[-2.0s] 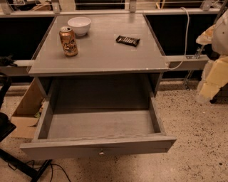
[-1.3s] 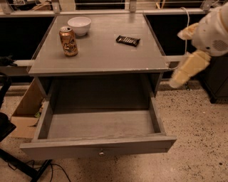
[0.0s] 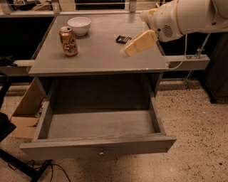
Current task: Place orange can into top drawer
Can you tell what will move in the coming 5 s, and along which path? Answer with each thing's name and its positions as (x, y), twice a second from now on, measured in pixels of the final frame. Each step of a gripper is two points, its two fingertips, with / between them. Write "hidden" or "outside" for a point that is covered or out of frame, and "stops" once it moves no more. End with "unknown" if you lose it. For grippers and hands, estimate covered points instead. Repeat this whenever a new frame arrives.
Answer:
orange can: (69, 41) (69, 41) (69, 41) (68, 41) (68, 41) (65, 42) (64, 43) (68, 39) (78, 37) (92, 41) (106, 60)
robot gripper: (122, 54)/(141, 16) (105, 53)/(122, 21) (87, 52)/(102, 27) (71, 50)/(86, 30) (60, 47)/(76, 29) (52, 43)/(68, 29) (52, 41)/(66, 30) (57, 38)/(71, 27) (67, 36)/(82, 24) (80, 41)/(96, 25) (94, 61)/(110, 44)

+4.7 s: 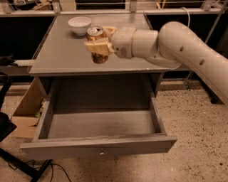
orange can: (98, 45) (109, 71) (105, 88) (94, 95) (81, 96) (80, 101) (81, 104) (80, 104) (80, 106) stops
robot gripper: (86, 45)/(102, 28) (98, 73)/(113, 56) (95, 90)/(108, 74) (84, 97)/(96, 82) (72, 100)/(83, 85) (71, 104)/(82, 89) (71, 107)/(82, 92) (71, 107)/(82, 92) (71, 113)/(84, 90) (71, 119)/(85, 87) (71, 118)/(84, 85)

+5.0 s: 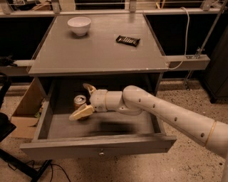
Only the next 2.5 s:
robot gripper: (71, 118)/(84, 85) (72, 114)/(81, 78) (74, 108)/(81, 69) (76, 89)/(78, 56) (79, 69)/(81, 41) (102, 71)/(116, 16)

